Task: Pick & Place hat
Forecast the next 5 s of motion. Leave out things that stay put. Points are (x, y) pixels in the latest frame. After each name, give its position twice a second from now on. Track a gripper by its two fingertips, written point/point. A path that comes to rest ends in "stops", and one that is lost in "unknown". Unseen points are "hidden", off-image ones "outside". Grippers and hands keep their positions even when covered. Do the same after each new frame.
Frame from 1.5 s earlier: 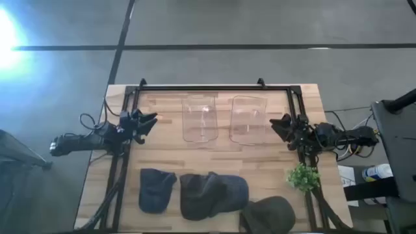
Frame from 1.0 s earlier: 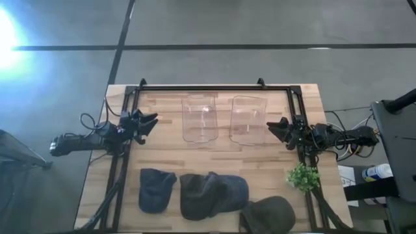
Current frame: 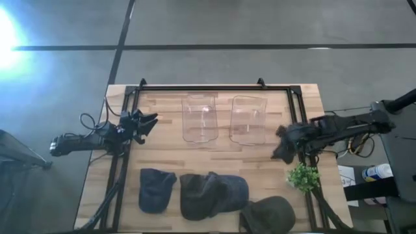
black cap: (269, 215) (269, 215) (269, 215) (269, 215) (269, 215) (269, 215) (268, 215) (260, 189) (251, 163) (259, 118) (252, 121)
robot's right gripper: (271, 161)/(273, 156) (274, 198)/(274, 190) (256, 217)/(253, 207) (264, 231)/(255, 226) (261, 225)/(252, 223) (256, 226)/(247, 224) (263, 222)/(256, 220) (256, 205)/(256, 205) (256, 161)/(256, 160) (261, 109)/(261, 109) (252, 117)/(252, 117)

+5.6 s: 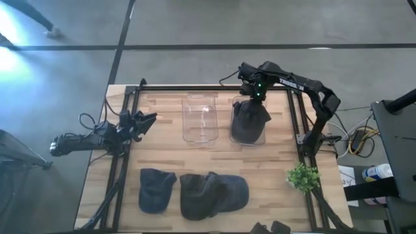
blue cap: (227, 194) (227, 194) (227, 194) (227, 194) (227, 194) (227, 194) (222, 191) (218, 184) (223, 156) (221, 120) (204, 113)
black cap: (201, 196) (201, 196) (201, 196) (201, 196) (201, 196) (201, 196) (197, 197) (192, 198) stops
robot's left gripper: (156, 115)/(156, 118) (152, 112)/(151, 115) (150, 110)/(147, 112) (161, 123)/(158, 123) (176, 148)/(176, 150) (187, 178)/(187, 184) (196, 192)/(196, 198) (199, 186)/(199, 193) (180, 170)/(183, 178) (172, 152)/(175, 159) (157, 138)/(161, 144)
robot's right gripper: (253, 107)/(254, 106) (247, 111)/(249, 105) (246, 127)/(247, 120) (241, 179)/(244, 173) (249, 193)/(253, 190) (243, 194)/(247, 192) (232, 195)/(235, 193) (228, 190)/(228, 190) (238, 164)/(238, 164) (227, 136)/(227, 136) (205, 121)/(206, 121)

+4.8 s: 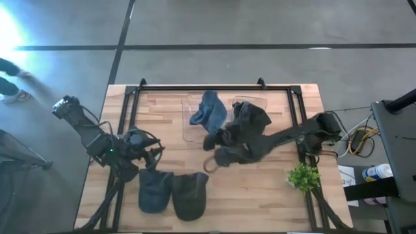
blue cap: (210, 114) (196, 111) (198, 116) (198, 119) stops
blue cap: (156, 190) (156, 190) (156, 190) (156, 190) (156, 190) (157, 189) (158, 187) (162, 176) (185, 139) (197, 116) (200, 122)
robot's left gripper: (160, 141)/(165, 147) (155, 136)/(159, 142) (159, 141)/(164, 147) (166, 143)/(170, 149) (164, 177)/(165, 184) (155, 192)/(154, 200) (158, 192)/(158, 195) (158, 186)/(158, 186) (183, 142)/(183, 142) (191, 116)/(191, 116) (192, 127)/(192, 128)
robot's right gripper: (213, 126)/(214, 126) (197, 122)/(197, 122) (193, 131)/(197, 131) (192, 143)/(199, 139) (213, 177)/(216, 168) (212, 186)/(215, 177) (214, 193)/(217, 183) (218, 185)/(221, 178) (222, 173)/(226, 167) (222, 173)/(227, 167) (225, 172)/(230, 167)

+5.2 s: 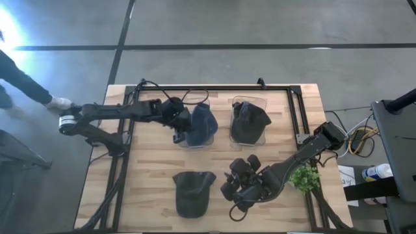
black cap: (193, 194) (193, 194) (193, 194) (194, 194) (196, 194) (198, 192) (205, 187) (225, 183) (244, 153) (256, 119) (252, 120)
robot's left gripper: (191, 123)/(191, 127) (181, 133)/(181, 142) (174, 181)/(173, 191) (180, 191)/(180, 200) (187, 191)/(188, 200) (189, 192)/(189, 202) (187, 188)/(188, 198) (183, 173)/(185, 183) (185, 166)/(188, 175) (186, 155)/(192, 163) (193, 148)/(198, 156)
robot's right gripper: (225, 173)/(230, 168) (222, 189)/(223, 181) (215, 195)/(212, 188) (209, 201)/(205, 194) (205, 198)/(201, 191) (208, 195)/(205, 189) (212, 190)/(212, 190) (235, 189)/(235, 189) (253, 161)/(253, 161) (263, 126)/(263, 126) (256, 125)/(256, 125)

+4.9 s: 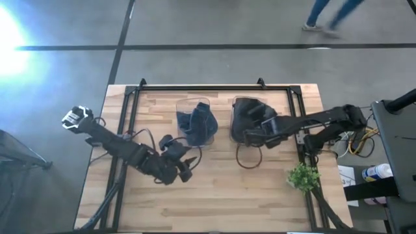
robot's left gripper: (192, 149)/(196, 157) (196, 149)/(200, 157) (198, 152)/(202, 161) (198, 158)/(201, 166) (199, 158)/(201, 167) (182, 154)/(181, 163) (187, 160)/(183, 169) (172, 129)/(167, 136) (160, 132)/(156, 139) (165, 136)/(161, 143) (168, 143)/(166, 149)
robot's right gripper: (258, 123)/(258, 123) (255, 130)/(255, 129) (252, 132)/(250, 128) (254, 141)/(252, 133) (253, 149)/(254, 141) (260, 162)/(262, 153) (248, 181)/(247, 172) (258, 155)/(257, 148) (269, 148)/(266, 141) (268, 142)/(267, 135) (264, 144)/(264, 136)

